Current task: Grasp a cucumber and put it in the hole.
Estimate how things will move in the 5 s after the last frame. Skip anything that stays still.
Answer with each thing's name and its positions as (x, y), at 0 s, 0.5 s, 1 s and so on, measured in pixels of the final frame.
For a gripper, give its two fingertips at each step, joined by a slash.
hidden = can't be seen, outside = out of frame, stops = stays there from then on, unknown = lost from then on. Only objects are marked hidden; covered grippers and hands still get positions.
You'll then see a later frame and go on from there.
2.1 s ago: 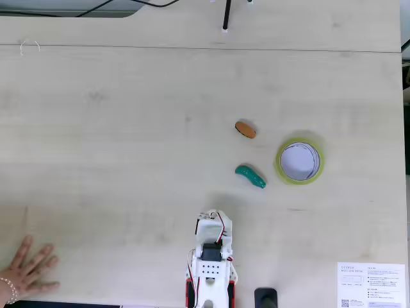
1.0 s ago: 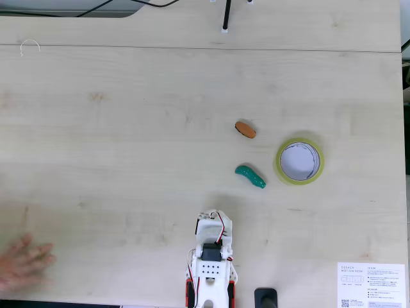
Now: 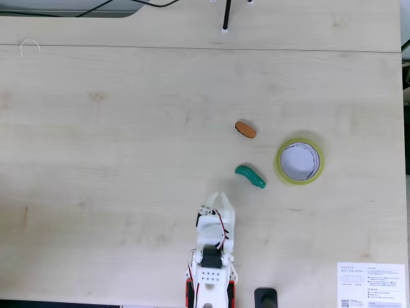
gripper: (223, 196)/(223, 196) (241, 181)/(241, 181) (250, 151)/(244, 150) (246, 161)/(224, 171) (247, 169)/(227, 186) (257, 168)/(237, 183) (260, 172)/(245, 182) (254, 184)/(250, 186) (256, 187)/(251, 189) (265, 178)/(259, 178) (268, 173)/(249, 173)

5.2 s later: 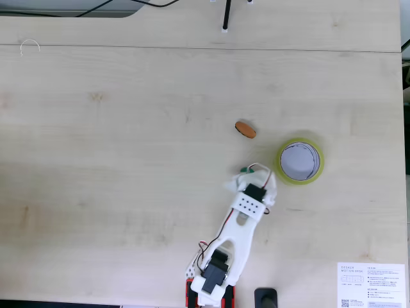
green toy cucumber: (254, 179) hidden hidden (245, 190) (244, 191) (241, 193) (239, 198) (243, 194) (264, 169) hidden hidden
gripper: (262, 181)/(236, 181) (253, 182)/(226, 185) (256, 181)/(230, 183) (256, 187)/(235, 194) (255, 188)/(241, 194) (251, 196)/(246, 198) (249, 200)/(245, 202) (253, 195)/(249, 196) (274, 171)/(268, 171) (301, 161)/(296, 159) (307, 159)/(279, 146)

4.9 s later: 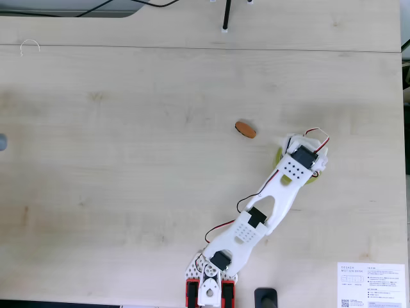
gripper: (308, 158)/(287, 149) (306, 161)/(273, 145) (308, 159)/(274, 145) (283, 160)/(249, 151) (254, 185)/(226, 181) (240, 209)/(223, 207) (236, 214)/(229, 213) (234, 216)/(229, 215) (234, 217)/(231, 217) (229, 217)/(229, 217) (229, 217)/(229, 217)

